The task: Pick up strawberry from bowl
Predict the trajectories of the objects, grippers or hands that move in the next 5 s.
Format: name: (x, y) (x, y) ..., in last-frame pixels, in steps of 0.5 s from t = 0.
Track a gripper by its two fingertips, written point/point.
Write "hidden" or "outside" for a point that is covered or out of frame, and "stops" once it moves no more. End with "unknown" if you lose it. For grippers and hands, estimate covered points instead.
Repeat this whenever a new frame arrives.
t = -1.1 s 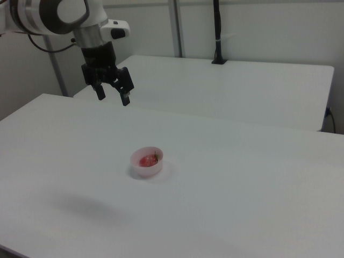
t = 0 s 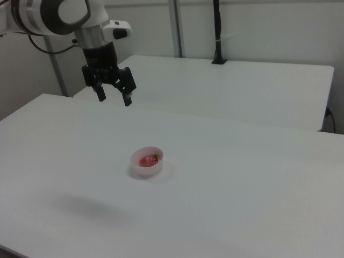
red strawberry: (149, 161) (149, 161) (149, 161) (149, 161) (149, 160) (151, 160) (152, 159) (153, 152) (159, 158) (170, 174) (180, 189)
black robot gripper: (102, 100)/(128, 105) (119, 118)/(139, 126) (136, 137)/(149, 147) (139, 148)/(150, 158) (140, 154)/(149, 162) (143, 155)/(151, 163) (146, 157)/(152, 163) (147, 151)/(152, 157) (153, 158)/(160, 163) (163, 175)/(172, 179) (171, 189)/(184, 192)

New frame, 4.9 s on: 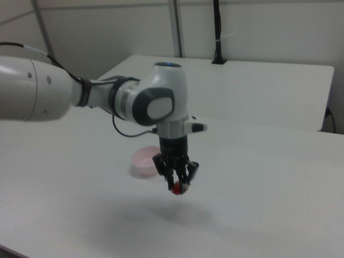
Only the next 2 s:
red strawberry: (179, 188) (189, 200) (198, 213) (200, 216) (200, 216)
black robot gripper: (171, 190)/(183, 193) (171, 182)/(190, 189) (171, 174)/(196, 185) (138, 142)/(161, 154) (97, 103)/(115, 115)

